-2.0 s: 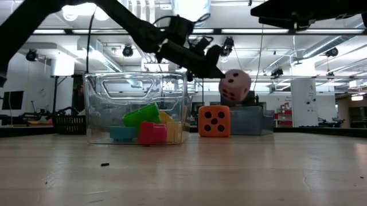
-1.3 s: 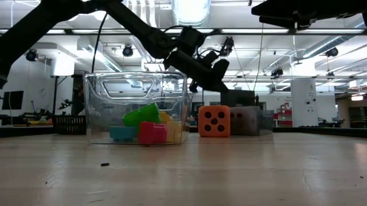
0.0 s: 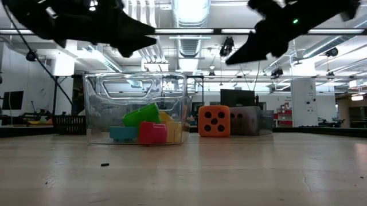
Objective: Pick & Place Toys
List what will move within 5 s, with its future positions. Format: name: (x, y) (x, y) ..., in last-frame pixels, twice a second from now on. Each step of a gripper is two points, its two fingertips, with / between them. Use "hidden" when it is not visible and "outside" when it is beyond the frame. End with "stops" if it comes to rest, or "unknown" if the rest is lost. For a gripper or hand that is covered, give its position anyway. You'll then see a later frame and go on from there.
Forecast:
orange foam die: (214, 121) (214, 121) (213, 120) (220, 109) (226, 97) (233, 80) (242, 54) (245, 50) (258, 84) (255, 101) (253, 112)
left gripper: (155, 30)/(157, 41) (136, 39)/(139, 49) (135, 40)/(138, 50) stops
right gripper: (225, 62)/(228, 64) (212, 107)/(218, 108) (205, 125)/(213, 124) (215, 106)/(220, 105) (225, 86)/(228, 87) (238, 65)/(239, 68) (255, 41)/(255, 48) (256, 40)/(257, 46) (259, 74)/(259, 78) (255, 92)/(256, 94) (257, 92)/(250, 95)

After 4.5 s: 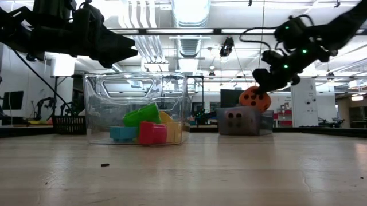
orange foam die: (255, 101) (253, 112) (252, 118) stops
left gripper: (135, 42)/(138, 52) (135, 42)/(138, 52) (135, 42)/(138, 52) (125, 31)/(133, 43) (105, 22)/(120, 37) (91, 38)/(103, 52) (88, 47)/(98, 60) (88, 48)/(98, 60) (86, 44)/(97, 56) (84, 42)/(97, 55) (87, 47)/(99, 60)
right gripper: (255, 92)/(256, 94) (257, 92)/(250, 95) (246, 65)/(240, 72) (235, 15)/(240, 23) (258, 0)/(259, 2) (293, 0)/(280, 8) (321, 12)/(295, 27) (309, 37)/(292, 47) (311, 31)/(292, 43) (314, 31)/(292, 42) (295, 44)/(282, 52)

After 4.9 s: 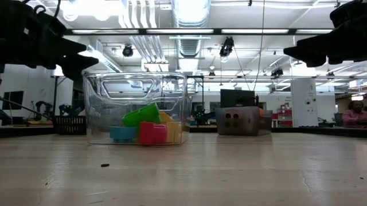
left gripper: (87, 48)/(99, 61) (85, 43)/(98, 56) (82, 39)/(96, 51) (90, 46)/(99, 58) stops
right gripper: (296, 43)/(283, 51) (290, 50)/(282, 55) (283, 57)/(280, 58) stops

